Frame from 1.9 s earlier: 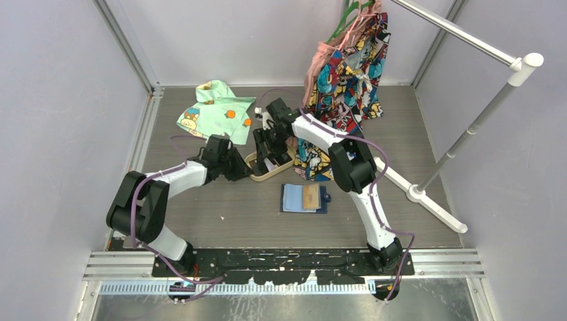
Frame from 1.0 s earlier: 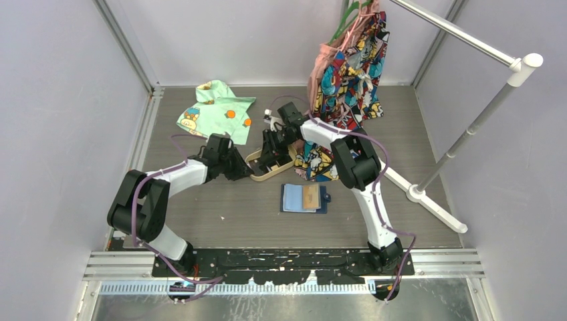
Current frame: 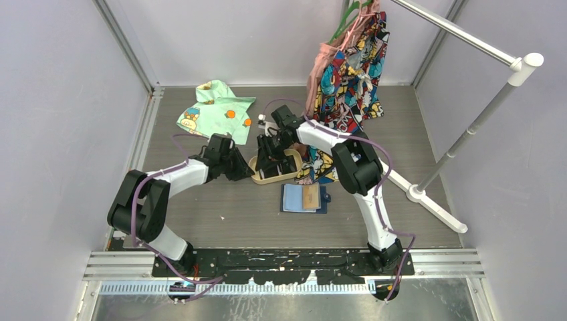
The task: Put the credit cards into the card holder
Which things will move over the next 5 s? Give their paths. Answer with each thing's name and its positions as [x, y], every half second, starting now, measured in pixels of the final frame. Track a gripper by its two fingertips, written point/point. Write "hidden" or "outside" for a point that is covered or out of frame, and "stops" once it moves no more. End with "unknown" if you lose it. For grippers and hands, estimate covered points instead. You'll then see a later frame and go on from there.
silver credit card: [262, 170] [263, 170] hidden hidden hidden hidden hidden [264, 171] [270, 169] hidden [275, 168]
robot's right gripper: [256, 170]/[262, 170] [263, 164]/[272, 161] [272, 170]/[282, 166] [264, 171]/[272, 172] [265, 168]/[271, 170] [268, 169]/[269, 169] [265, 167]/[268, 168] [261, 169]/[264, 170] [264, 172]/[268, 173] [265, 171]/[265, 171] [266, 167]/[269, 168]

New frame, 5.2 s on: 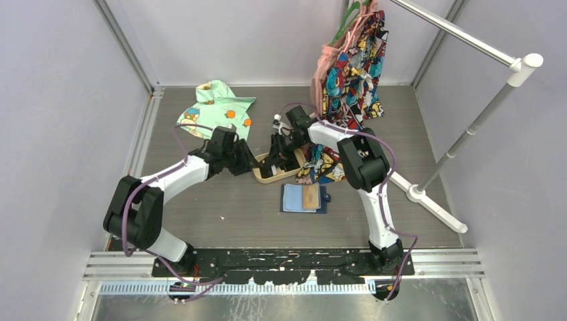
silver credit card: [275, 168] [276, 167] [276, 166] [271, 166] [264, 171] [261, 176] [263, 191] [276, 192] [289, 193] [297, 194] [298, 196]
robot's left gripper: [252, 170]/[260, 166] [251, 169]/[258, 165] [249, 170]/[257, 167] [247, 167]/[257, 165] [248, 172]/[254, 171] [256, 170]/[256, 170] [259, 187]/[260, 187] [283, 191]/[284, 191] [292, 190]/[292, 190] stops
robot's right gripper: [266, 168]/[269, 169] [270, 165]/[273, 167] [278, 166]/[278, 166] [275, 158]/[275, 158] [266, 172]/[266, 172] [263, 175]/[263, 175] [302, 187]/[303, 182] [316, 195]/[317, 192] [321, 197]/[321, 194] stops

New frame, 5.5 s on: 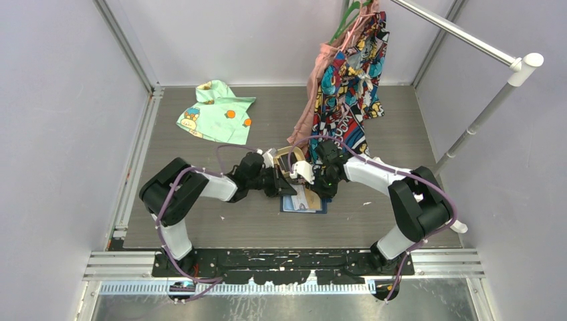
silver credit card: [299, 198] [301, 200] [302, 200] [304, 200] [306, 201] [309, 201] [313, 201] stops
robot's right gripper: [321, 197]/[321, 195] [320, 197]/[321, 194] [320, 197]/[320, 194] [319, 197]/[320, 191] [299, 205]/[298, 202] [294, 209]/[294, 207] [300, 208]/[300, 206] [303, 206]/[303, 204] [308, 203]/[309, 201] [312, 198]/[312, 196] [303, 206]/[303, 204]

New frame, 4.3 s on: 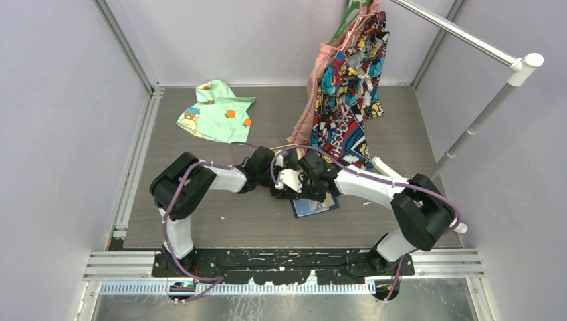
robot's left gripper: [298, 198]/[302, 196] [295, 200]/[296, 199] [294, 201]/[295, 201] stops
robot's right gripper: [312, 198]/[312, 196] [306, 202]/[306, 200] [301, 209]/[301, 207] [305, 202]/[305, 200] [311, 195]/[312, 193] [301, 209]/[302, 206] [309, 199]/[310, 195] [307, 205]/[308, 195] [305, 204]/[305, 201] [312, 198]/[313, 194] [319, 190]/[324, 184]

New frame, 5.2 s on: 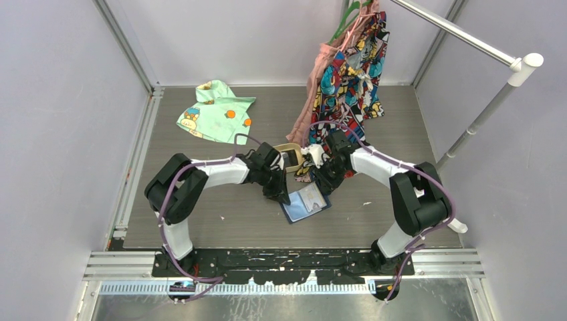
robot's left gripper: [289, 203]/[290, 203] [294, 190]/[296, 190] [301, 203]/[303, 201] [302, 205]/[306, 202] [307, 202]/[310, 200] [305, 198]/[309, 195] [284, 174]/[294, 175] [233, 165]/[251, 162] [243, 170]/[256, 165] [249, 162]/[259, 158] [254, 162]/[259, 160]
robot's right gripper: [322, 192]/[325, 189] [321, 196]/[323, 194] [320, 196]/[322, 194] [320, 196]/[322, 194] [322, 196]/[324, 194] [325, 192]/[331, 187] [320, 174]/[329, 156] [280, 165]/[289, 152] [267, 161]/[280, 157] [266, 159]/[279, 156] [262, 159]/[273, 158]

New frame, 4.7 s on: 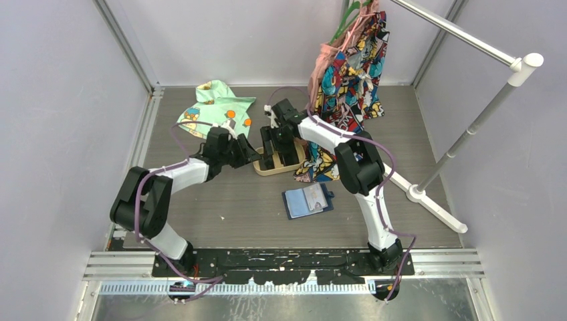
robot's right gripper: [265, 158]/[278, 156] [264, 157]/[271, 158] [264, 155]/[267, 156] [263, 155]/[264, 156] [260, 163]/[263, 163] [263, 164]/[264, 164] [264, 164]/[268, 165] [266, 163]/[269, 164] [271, 159]/[273, 159] [277, 156]/[277, 156] [278, 153]/[278, 153]

